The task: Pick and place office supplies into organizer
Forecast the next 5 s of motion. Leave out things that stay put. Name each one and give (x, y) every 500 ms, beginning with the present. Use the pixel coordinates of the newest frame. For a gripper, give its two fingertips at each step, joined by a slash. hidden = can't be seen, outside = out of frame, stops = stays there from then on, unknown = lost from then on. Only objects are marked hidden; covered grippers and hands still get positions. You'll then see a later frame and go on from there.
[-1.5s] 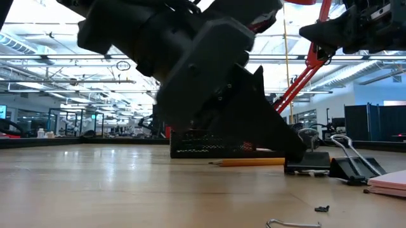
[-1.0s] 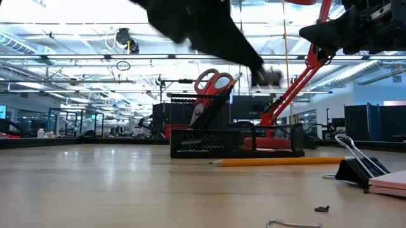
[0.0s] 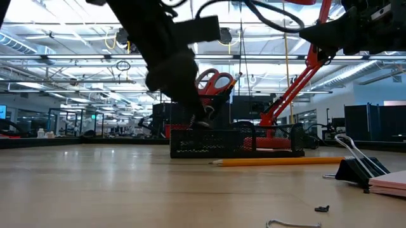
black binder clip: (201, 123) (198, 129) (196, 135) (193, 141) (194, 141) (195, 141) stops
robot's left gripper: (203, 114)/(203, 115) (199, 128)/(199, 129) (201, 121)/(201, 126) (191, 111)/(192, 116) (197, 106)/(197, 111) (170, 48)/(173, 53) (162, 94)/(163, 97) (171, 101)/(172, 101) (179, 107)/(180, 107) (177, 107)/(179, 108) (173, 56)/(173, 54)

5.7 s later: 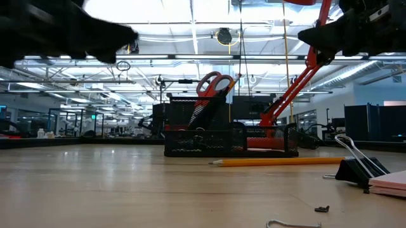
robot's left gripper: (137, 32)/(130, 27) (140, 17)/(137, 13) (123, 17)/(120, 15) (113, 27)/(112, 26) (119, 51)/(118, 50) (121, 55)/(121, 54) (124, 59)/(124, 59) (124, 61)/(123, 60) stops
robot's right gripper: (300, 37)/(299, 37) (302, 24)/(302, 24) (304, 14)/(303, 14) outside (308, 27)/(307, 27) (298, 20)/(287, 27) (323, 39)/(291, 55) (350, 91)/(312, 107) (353, 112)/(311, 127) (357, 127)/(314, 139) (357, 156)/(312, 162)

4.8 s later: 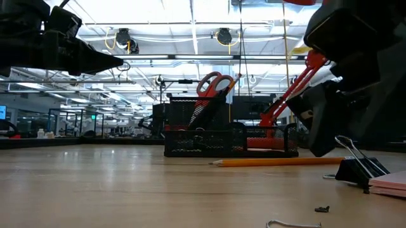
black binder clip: (360, 168) (360, 168) (330, 139) (287, 107) (208, 76) (202, 106) (206, 126) (212, 136) (216, 143) stops
robot's right gripper: (355, 149)/(310, 156) (365, 161)/(324, 165) (325, 160)/(321, 161) (284, 77)/(283, 77) (204, 68)/(204, 68) (198, 107)/(198, 107) (203, 125)/(203, 125) (204, 127)/(204, 127) (202, 123)/(203, 120) (271, 31)/(255, 41) outside

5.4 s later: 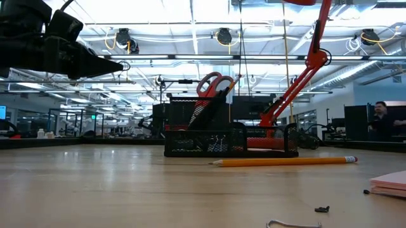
pink sticky note pad: (395, 184) (386, 183) (377, 181) (369, 184) (336, 161) (309, 98) (290, 38) (294, 18) (275, 62) (263, 99) (259, 124)
robot's right gripper: outside outside outside outside outside (368, 85)/(368, 85) (312, 25)/(312, 25) outside (306, 2)/(306, 2) (264, 95)/(264, 95) (266, 113)/(266, 113)

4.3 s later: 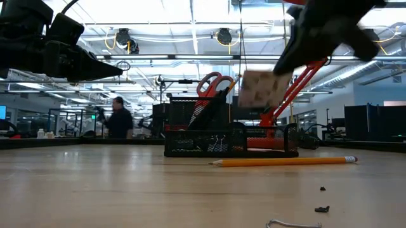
pink sticky note pad: (264, 89) (261, 114) (258, 127) (257, 134) (258, 142) (259, 148) stops
robot's left gripper: (124, 72)/(123, 72) (124, 72)/(123, 72) (124, 72)/(123, 72) (124, 72)/(123, 72) (124, 72)/(123, 72) (124, 73)/(123, 73) (124, 73)/(123, 73) (124, 73)/(123, 73) (124, 72)/(123, 72) (123, 63)/(122, 62) (166, 8)/(165, 5)
robot's right gripper: (277, 71)/(277, 71) (264, 109)/(264, 109) (264, 117)/(264, 117) (263, 126)/(262, 125) (254, 117)/(251, 115) (281, 38)/(280, 38) outside (307, 23)/(307, 23) (318, 22)/(318, 22) (333, 17)/(333, 17) (336, 23)/(336, 23)

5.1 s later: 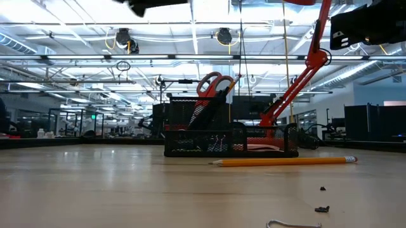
robot's left gripper: outside (271, 2)/outside (302, 67)/(307, 64) (328, 98)/(332, 96) (292, 77)/(294, 78) (195, 1)/outside (139, 53)/(138, 52) (127, 57)/(125, 56) stops
robot's right gripper: (336, 22)/(336, 22) (335, 18)/(335, 18) (326, 25)/(326, 25) (326, 24)/(326, 24) (327, 34)/(327, 34) (323, 25)/(323, 25) (288, 1)/(282, 5) (341, 60)/(313, 69) (360, 133)/(329, 129) (341, 153)/(317, 149) (350, 177)/(327, 170)

